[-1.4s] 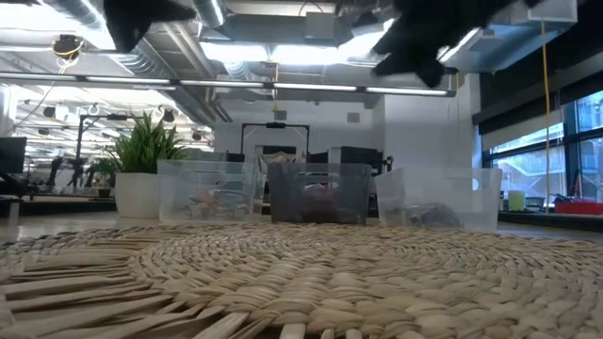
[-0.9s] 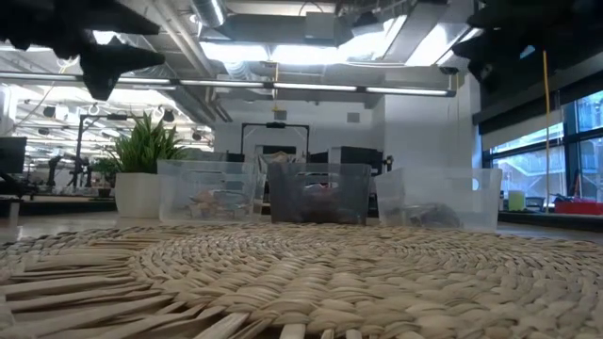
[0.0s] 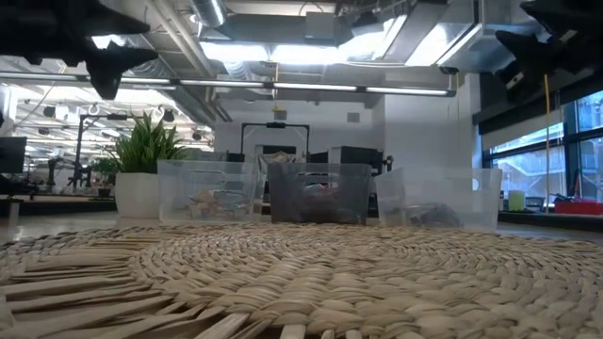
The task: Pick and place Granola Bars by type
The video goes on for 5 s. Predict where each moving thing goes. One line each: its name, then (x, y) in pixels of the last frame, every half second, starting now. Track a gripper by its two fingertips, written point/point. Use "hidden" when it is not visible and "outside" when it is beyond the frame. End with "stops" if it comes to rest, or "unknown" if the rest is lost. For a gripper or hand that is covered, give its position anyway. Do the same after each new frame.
robot's left gripper: (159, 52)/(150, 29) (158, 65)/(152, 45) (158, 63)/(152, 42) (159, 63)/(155, 44) (163, 78)/(158, 59) (162, 87)/(157, 70) stops
robot's right gripper: (521, 10)/(496, 37) (539, 4)/(511, 31) (537, 4)/(510, 31) (535, 7)/(508, 32) (535, 7)/(508, 32) (530, 22)/(505, 44) (519, 23)/(496, 43) (517, 51)/(495, 68) (518, 60)/(496, 77) stops

